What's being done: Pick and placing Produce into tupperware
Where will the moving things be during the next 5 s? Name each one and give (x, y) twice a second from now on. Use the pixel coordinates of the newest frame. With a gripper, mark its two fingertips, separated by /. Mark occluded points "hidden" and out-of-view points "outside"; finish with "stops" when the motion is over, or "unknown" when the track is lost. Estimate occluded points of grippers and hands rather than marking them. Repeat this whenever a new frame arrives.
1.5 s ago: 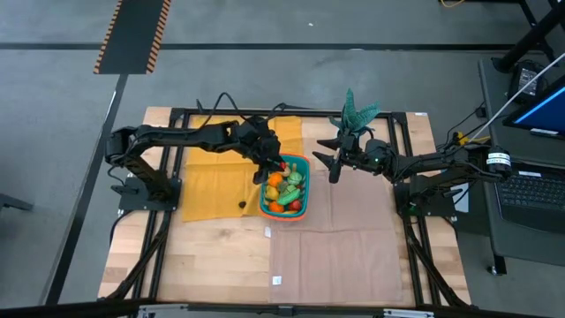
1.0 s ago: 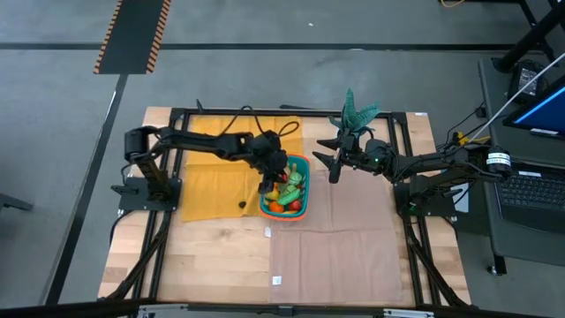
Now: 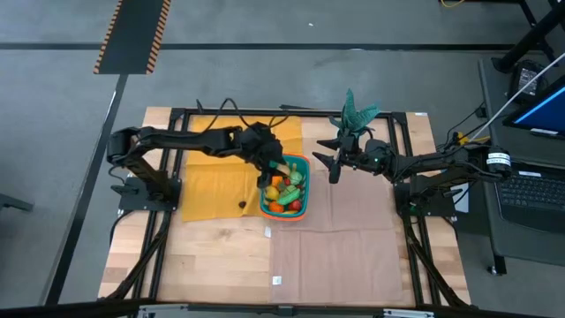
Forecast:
robot's left gripper: (286, 164)/(286, 174) (279, 160)/(279, 171) (255, 173)/(256, 184) (238, 187)/(240, 198) (240, 191)/(242, 202) (239, 188)/(242, 198) (238, 191)/(242, 201) (242, 198)/(245, 207) stops
robot's right gripper: (313, 153)/(317, 142) (312, 159)/(316, 147) (312, 178)/(312, 165) (312, 190)/(311, 177) stops

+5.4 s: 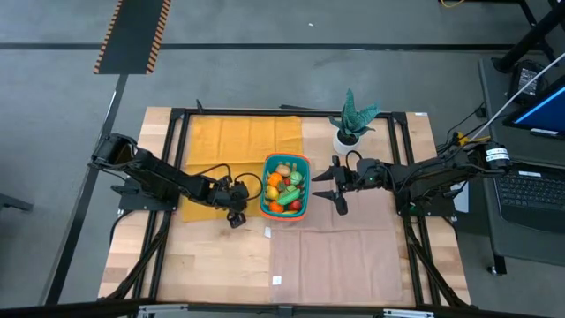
small dark berry: hidden hidden hidden (252, 190) (261, 189) (271, 189) (279, 188) (279, 188) (279, 190) stops
robot's left gripper: (244, 201)/(246, 205) (245, 200)/(246, 204) (239, 190)/(240, 195) (252, 188)/(252, 193) (256, 188)/(256, 193) (273, 188)/(272, 193) (283, 187)/(282, 191) (281, 186)/(281, 191) (281, 189)/(281, 195) (282, 184)/(282, 192) (267, 193)/(265, 202)

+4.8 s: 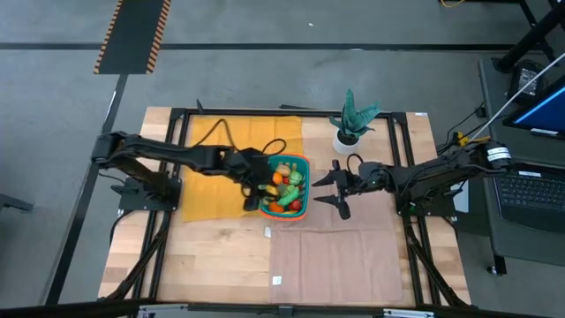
robot's left gripper: (277, 187)/(276, 196) (252, 201)/(248, 210) (227, 188)/(224, 198) (227, 176)/(226, 186) (227, 166)/(228, 175) (224, 156)/(227, 164) (226, 161)/(228, 170) stops
robot's right gripper: (314, 199)/(312, 187) (319, 212)/(315, 199) (327, 209)/(321, 195) (356, 201)/(350, 186) (359, 195)/(355, 181) (355, 186)/(353, 172) (354, 181)/(353, 167) stops

